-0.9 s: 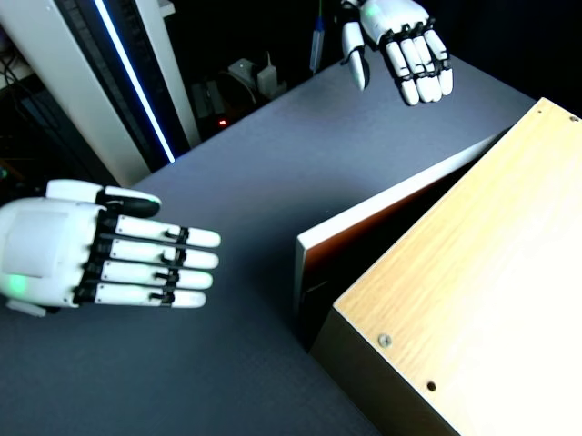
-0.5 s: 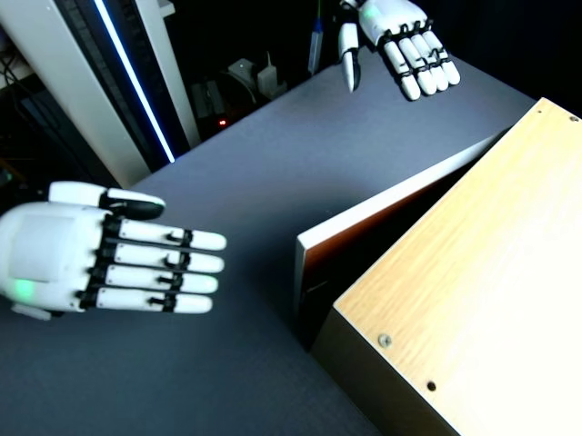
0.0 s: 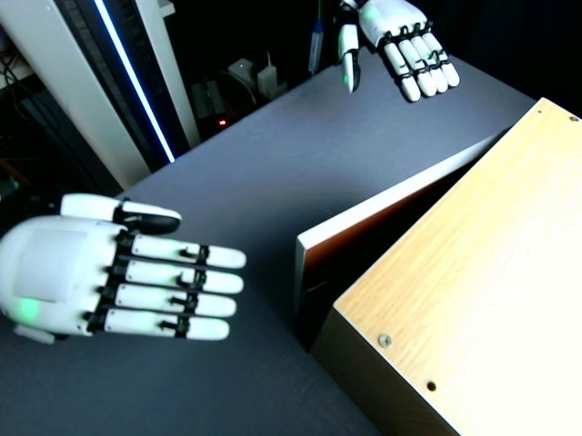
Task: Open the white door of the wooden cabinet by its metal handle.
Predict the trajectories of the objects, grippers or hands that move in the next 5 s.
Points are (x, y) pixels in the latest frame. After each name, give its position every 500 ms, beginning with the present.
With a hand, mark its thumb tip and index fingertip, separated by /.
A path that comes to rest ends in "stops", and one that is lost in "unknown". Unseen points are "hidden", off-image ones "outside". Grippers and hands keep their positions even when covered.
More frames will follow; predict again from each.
white cabinet door with brown inner face: (378, 233) (378, 232) (377, 231) (376, 230) (370, 211) (364, 195) (363, 182) (364, 171) (369, 159) (377, 147) (384, 139)
left robot hand: (180, 220)/(245, 260) (200, 224)/(267, 267) (220, 228)/(289, 274) (240, 233)/(311, 281) (232, 202)/(306, 232) (221, 169)/(301, 193) (215, 149)/(295, 170) (219, 146)/(292, 152) (226, 133)/(300, 132) (238, 116)/(312, 108) (251, 100)/(321, 86)

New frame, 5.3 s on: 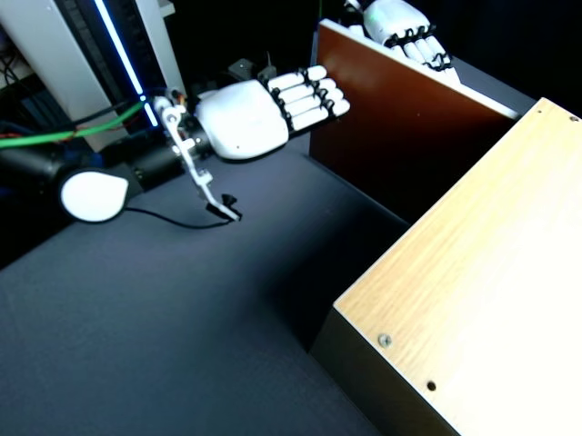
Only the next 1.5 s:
left robot hand: (258, 89)/(326, 72) (263, 84)/(329, 66) (265, 84)/(333, 66) (254, 103)/(336, 88)

